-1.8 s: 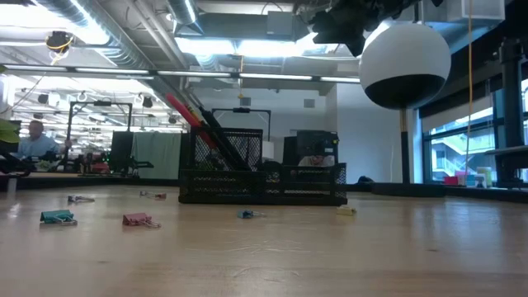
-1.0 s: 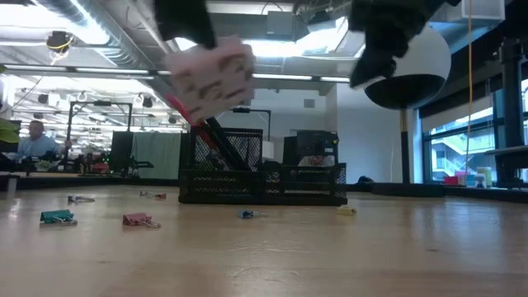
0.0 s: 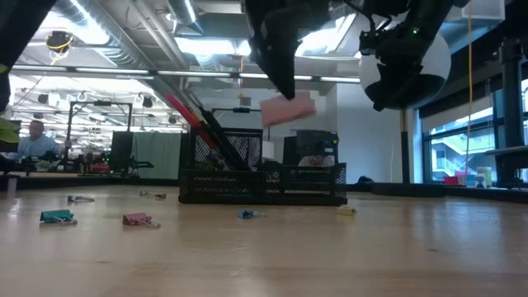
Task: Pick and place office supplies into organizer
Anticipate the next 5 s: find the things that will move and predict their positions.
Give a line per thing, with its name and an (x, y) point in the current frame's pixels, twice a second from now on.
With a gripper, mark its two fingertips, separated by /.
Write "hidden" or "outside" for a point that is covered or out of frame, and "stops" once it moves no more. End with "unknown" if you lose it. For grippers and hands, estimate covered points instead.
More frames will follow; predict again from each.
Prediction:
pink sticky note pad: (288, 109) (292, 126) (295, 144) (298, 159) (298, 167) (295, 190) stops
robot's left gripper: (290, 98)/(290, 98) (297, 105)/(297, 105) (297, 128)/(297, 128) (300, 149)/(300, 149) (300, 154)/(301, 154) (304, 154)/(306, 154) (303, 92)/(305, 90) (240, 80)/(240, 72) (222, 55)/(219, 45) (231, 14)/(232, 3) (256, 45)/(259, 36)
robot's right gripper: (375, 109)/(377, 110) (373, 109)/(375, 110) (371, 108)/(373, 109) (371, 108)/(373, 109) (372, 108)/(374, 109) (372, 108)/(374, 110) (372, 108)/(374, 109) (371, 108)/(373, 109) (371, 108)/(373, 109) (365, 105)/(367, 106) (363, 104)/(365, 105)

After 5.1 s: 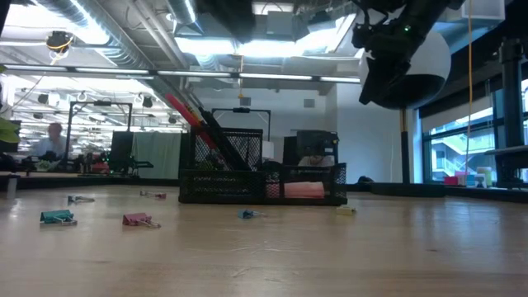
robot's left gripper: (247, 43)/(249, 33) (236, 70)/(236, 61) (241, 141)/(241, 136) (244, 193)/(248, 192) (248, 192)/(254, 190) (250, 190)/(260, 187) (250, 190)/(258, 188) (250, 190)/(258, 189) (250, 191)/(258, 189) (254, 213)/(262, 215) (240, 220)/(244, 223)
robot's right gripper: (360, 102)/(362, 104) (349, 95)/(351, 97) stops

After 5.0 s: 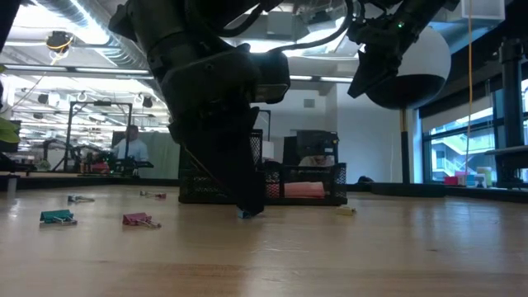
blue binder clip: (249, 214) (249, 214) (249, 214) (249, 214) (249, 213) (247, 198) (244, 171) (242, 162) (240, 160) hidden hidden
robot's left gripper: (240, 220)/(244, 223) (233, 223)/(236, 227) (228, 225)/(228, 230) (226, 226)/(227, 230) (228, 225)/(229, 228) (232, 219)/(233, 221) (242, 160)/(244, 159) (237, 162)/(240, 162) (249, 148)/(252, 147) (229, 147)/(231, 148) (231, 147)/(233, 149)

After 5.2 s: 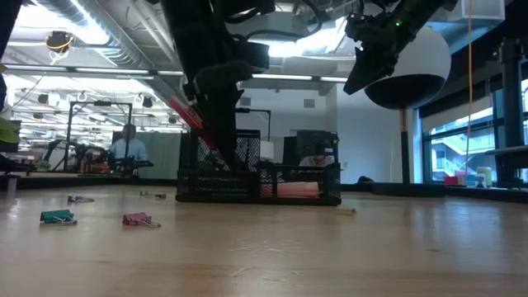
robot's left gripper: (231, 147)/(233, 149) (231, 146)/(234, 147) (232, 133)/(234, 129) (192, 117)/(164, 112) (173, 171)/(140, 170) (164, 196)/(131, 198) (161, 204)/(127, 207) (152, 232)/(117, 239) (138, 235)/(104, 241) (139, 235)/(117, 240) (142, 234)/(125, 238)

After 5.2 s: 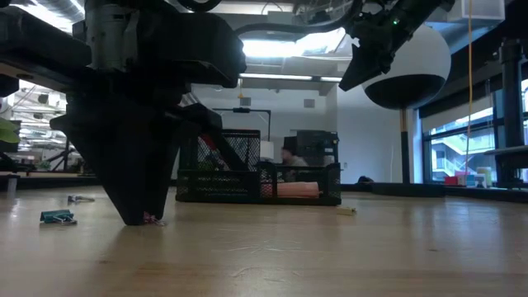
pink binder clip: (148, 219) (129, 208) (201, 140) (228, 145) (233, 163) (235, 166) hidden hidden hidden hidden hidden
robot's left gripper: (141, 234)/(127, 238) (140, 209)/(128, 210) (220, 137)/(218, 137) (235, 142)/(235, 143) (230, 168)/(230, 170) (231, 166)/(233, 168) (232, 165)/(234, 167) (233, 161)/(235, 162) (209, 140)/(194, 133) (122, 155)/(84, 149) (115, 178)/(69, 175)

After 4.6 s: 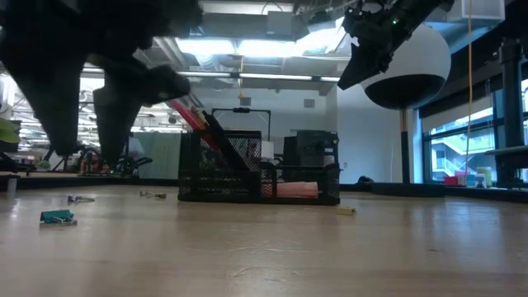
teal binder clip: (58, 217) (58, 217) (58, 217) (59, 217) (63, 216) (67, 216) (71, 216) (73, 216) (165, 169) (209, 155) (224, 154)
robot's left gripper: (112, 163)/(73, 158) (107, 184)/(56, 181) (95, 208)/(40, 211) (81, 223)/(33, 229) (77, 225)/(37, 230) (77, 226)/(37, 231) (81, 222)/(58, 225) (83, 221)/(64, 224) (164, 168)/(156, 169) (216, 154)/(216, 156) (218, 156)/(218, 158)

